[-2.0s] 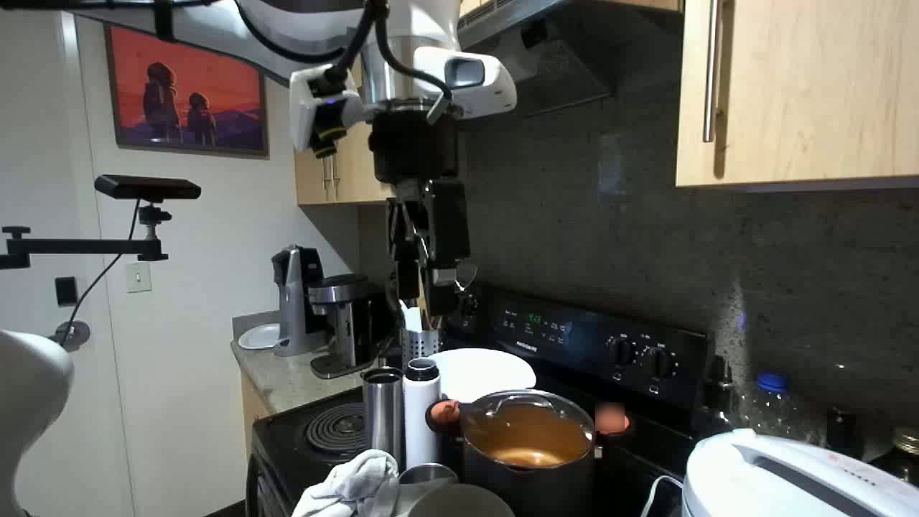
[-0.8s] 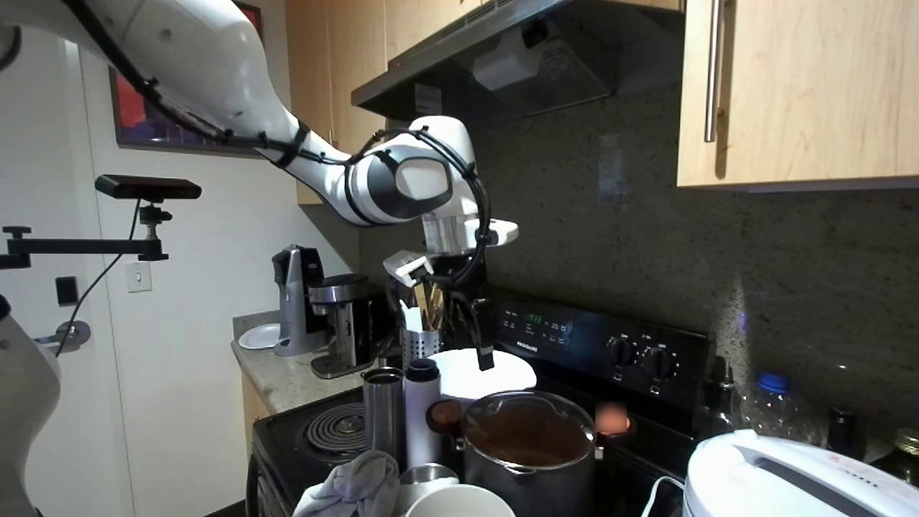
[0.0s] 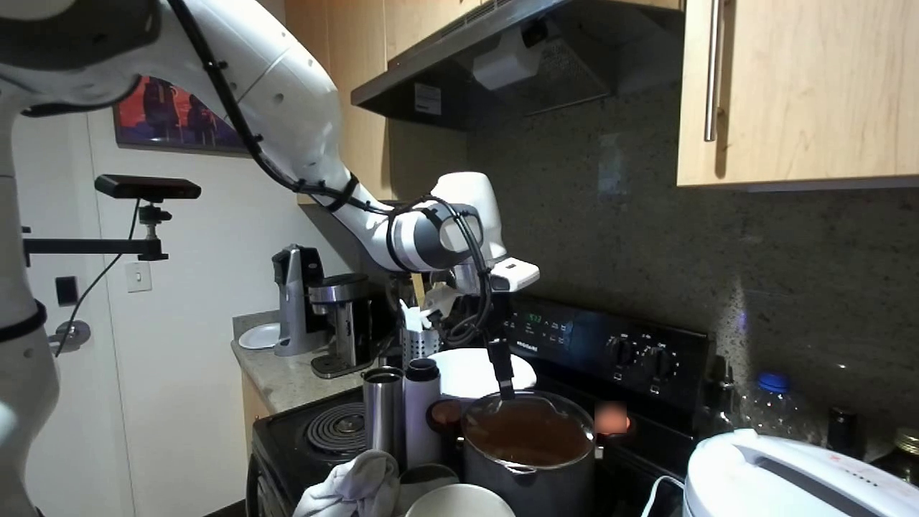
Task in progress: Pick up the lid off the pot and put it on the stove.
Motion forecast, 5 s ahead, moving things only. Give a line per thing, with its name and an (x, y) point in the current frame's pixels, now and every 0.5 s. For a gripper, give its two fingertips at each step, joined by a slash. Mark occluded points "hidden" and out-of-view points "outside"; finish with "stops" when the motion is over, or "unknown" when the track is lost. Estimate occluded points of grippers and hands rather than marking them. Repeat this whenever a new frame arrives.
glass pot lid: (527, 428) (527, 428) (527, 428) (525, 423) (512, 397) (483, 342) (440, 294) (366, 284) (338, 307) (339, 345) (345, 365)
gripper: (509, 396)/(500, 371) (533, 399)/(523, 373) (535, 413)/(529, 398) (531, 408)/(529, 403) (520, 382)/(519, 381) (508, 330)/(508, 329) (454, 285)/(453, 284) (381, 269)/(379, 268) (350, 294)/(348, 294) (353, 332)/(351, 332) (359, 349)/(357, 350)

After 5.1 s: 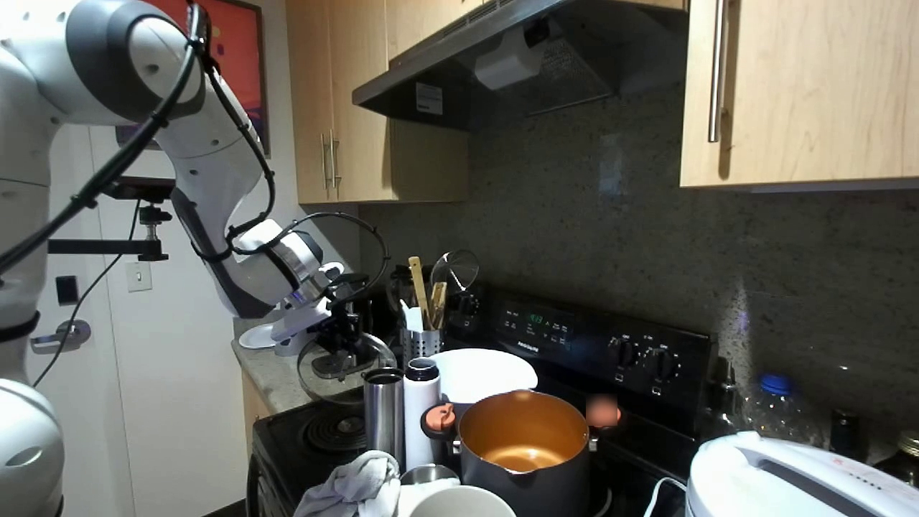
glass pot lid: (347, 368) (353, 386) (354, 404) (352, 421) stops
gripper: (360, 352)/(358, 352) (365, 366)/(363, 367) (369, 383)/(367, 385) (337, 389)/(321, 401) (307, 389)/(281, 410) (322, 400)/(298, 416) (361, 387)/(339, 393) (398, 359)/(374, 354) (435, 331)/(411, 322) (487, 303)/(463, 294) (484, 295)/(462, 288)

